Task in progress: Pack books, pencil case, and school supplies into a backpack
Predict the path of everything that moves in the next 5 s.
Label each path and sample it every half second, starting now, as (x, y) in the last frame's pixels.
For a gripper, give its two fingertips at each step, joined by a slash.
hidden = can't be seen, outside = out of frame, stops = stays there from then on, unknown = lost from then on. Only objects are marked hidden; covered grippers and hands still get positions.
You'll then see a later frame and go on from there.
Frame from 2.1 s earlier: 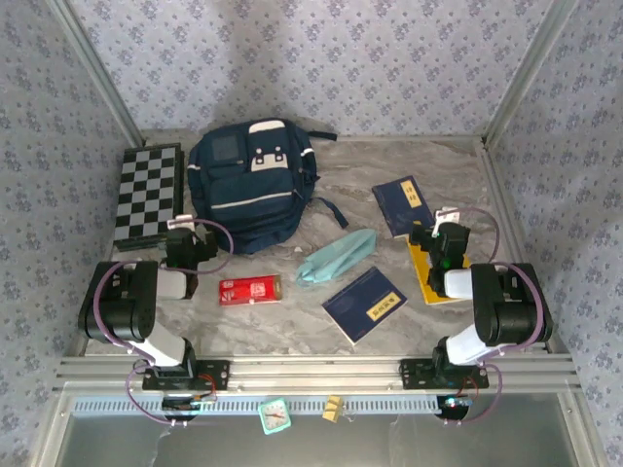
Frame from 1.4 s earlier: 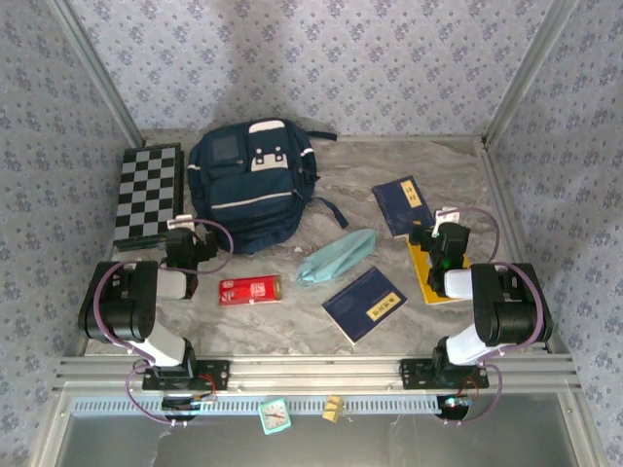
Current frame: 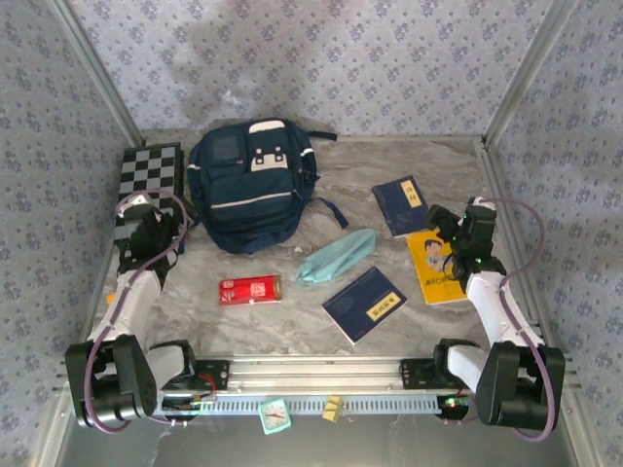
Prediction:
left gripper: (174, 219)/(178, 225) (230, 223)/(235, 230) (242, 225)/(240, 239) (255, 226)/(246, 249) (254, 233)/(247, 249) (247, 239)/(244, 247) (234, 240)/(231, 247) (235, 239)/(232, 246) (230, 227)/(228, 233) (230, 212)/(228, 218) (229, 214)/(227, 221)
right gripper: (433, 208)/(429, 215) (370, 223)/(368, 232) (352, 218)/(350, 227) (334, 213)/(332, 222) (330, 210)/(328, 218) (322, 202)/(320, 211) (291, 185)/(289, 193) (280, 177)/(279, 185) (295, 177)/(294, 184) (304, 169)/(303, 176) (310, 168)/(309, 175)

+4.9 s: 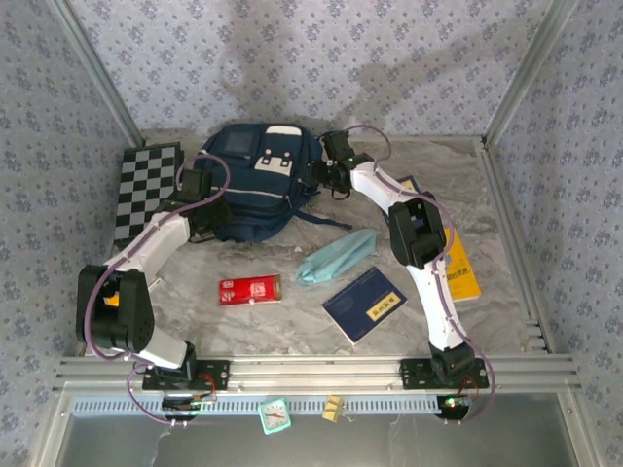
navy backpack: (259, 181) (257, 184) (283, 186) (293, 183) (295, 183) (293, 183) (291, 180) (289, 174) (286, 173) stops
left gripper: (229, 213)/(227, 220) (229, 217)/(227, 224) (233, 210)/(231, 217) (235, 189)/(234, 196) (249, 200)/(250, 209) (279, 220)/(278, 227) (289, 218)/(287, 225) (276, 201)/(275, 208) (292, 207)/(292, 216) (318, 212)/(318, 223) (322, 204)/(322, 214)
right gripper: (310, 168)/(309, 175) (311, 168)/(310, 175) (337, 179)/(336, 186) (330, 197)/(329, 203) (321, 195)/(320, 201) (327, 197)/(328, 204) (332, 193)/(334, 199) (330, 187)/(332, 193) (323, 183)/(326, 189) (323, 177)/(326, 183) (323, 176)/(326, 181)

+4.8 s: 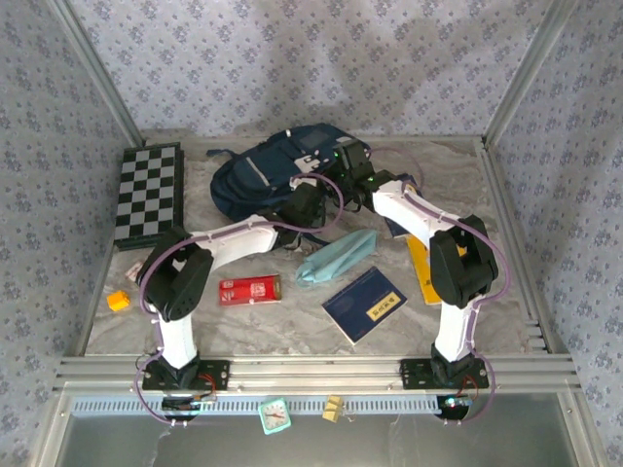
left gripper: (322, 207)/(322, 218) (321, 199)/(321, 208) (314, 197)/(314, 205) (297, 205)/(297, 213) (287, 213)/(287, 220) (288, 219)/(288, 226) (288, 225)/(288, 231) (286, 226)/(286, 233) (283, 226)/(283, 233) (279, 228)/(279, 235) (276, 229)/(276, 236)
right gripper: (323, 176)/(326, 182) (324, 175)/(327, 181) (324, 175)/(327, 181) (322, 177)/(326, 183) (321, 178)/(329, 187) (324, 179)/(340, 196) (327, 181)/(351, 205) (322, 185)/(342, 205) (315, 189)/(328, 204) (315, 192)/(323, 201) (331, 189)/(344, 203)

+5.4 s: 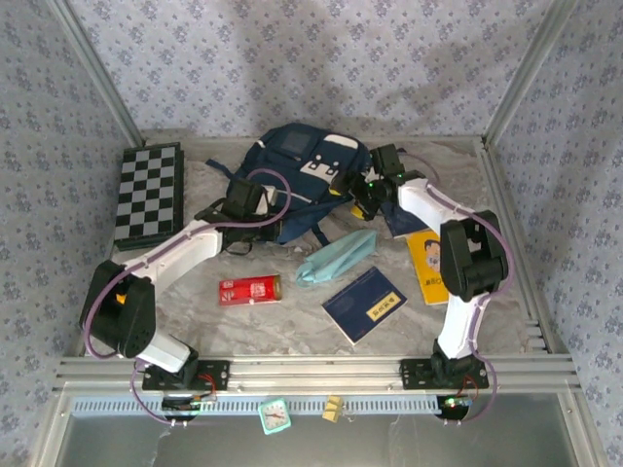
navy backpack: (295, 182) (298, 182) (297, 181) (293, 180) (292, 180) (298, 183) (289, 181) (282, 180) stops
left gripper: (279, 227)/(279, 233) (287, 230)/(287, 236) (283, 229)/(283, 236) (279, 228)/(279, 235) (285, 227)/(285, 234) (299, 229)/(299, 236) (301, 230)/(301, 237) (290, 229)/(290, 236) (275, 226)/(275, 233) (278, 227)/(278, 234) (282, 228)/(282, 235)
right gripper: (332, 190)/(354, 212) (301, 203)/(321, 227) (307, 207)/(316, 217) (314, 199)/(321, 207) (327, 190)/(344, 204) (324, 197)/(345, 219) (314, 205)/(325, 218) (320, 202)/(326, 208) (332, 193)/(338, 199) (316, 200)/(332, 214) (299, 207)/(326, 230)

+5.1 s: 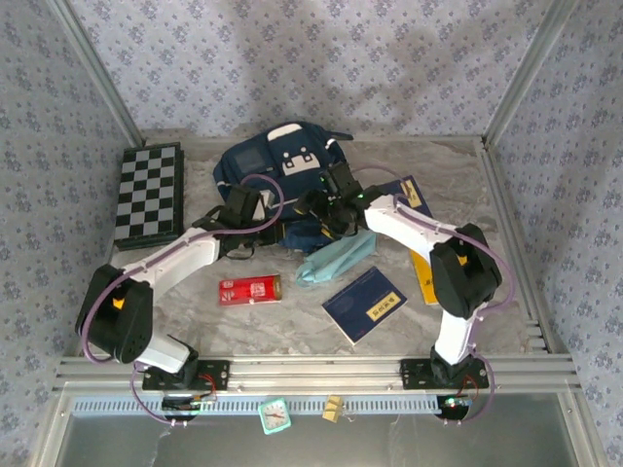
left gripper: (283, 229)/(283, 235) (282, 229)/(282, 236) (270, 228)/(271, 234) (250, 221)/(252, 228) (244, 212)/(246, 219) (242, 202)/(244, 209) (278, 219)/(279, 227) (324, 258)/(322, 267) (343, 285)/(340, 293) (348, 286)/(345, 294) (353, 287)/(350, 296)
right gripper: (296, 208)/(325, 233) (306, 206)/(321, 221) (322, 201)/(327, 207) (334, 196)/(339, 201) (330, 195)/(334, 200) (321, 195)/(323, 202) (349, 217)/(349, 226) (383, 259)/(388, 269) (390, 284)/(404, 297) (387, 276)/(402, 292) (384, 268)/(401, 288)

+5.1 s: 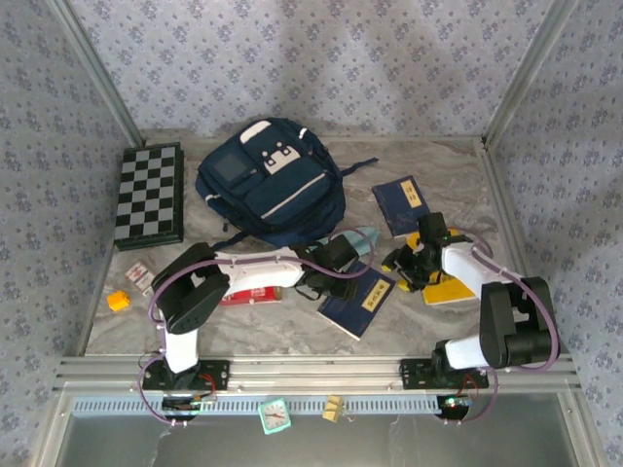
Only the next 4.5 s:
navy book with yellow label: (357, 299) (356, 297) (355, 295) (354, 294) (354, 294) (357, 292) (370, 287) (383, 282) (374, 245) (355, 210)
left gripper: (354, 287)/(351, 296) (352, 289)/(349, 297) (349, 290)/(347, 299) (346, 292)/(345, 300) (345, 291)/(344, 299) (345, 289)/(344, 297) (344, 281)/(344, 289) (344, 273)/(344, 281) (321, 236)/(323, 243) (303, 200)/(306, 208)
right gripper: (384, 267)/(401, 287) (378, 271)/(397, 290) (373, 276)/(393, 294) (372, 281)/(391, 300) (358, 296)/(381, 310) (362, 294)/(381, 305) (375, 287)/(390, 296) (389, 281)/(398, 287) (384, 245)/(390, 250) (368, 213)/(373, 218)

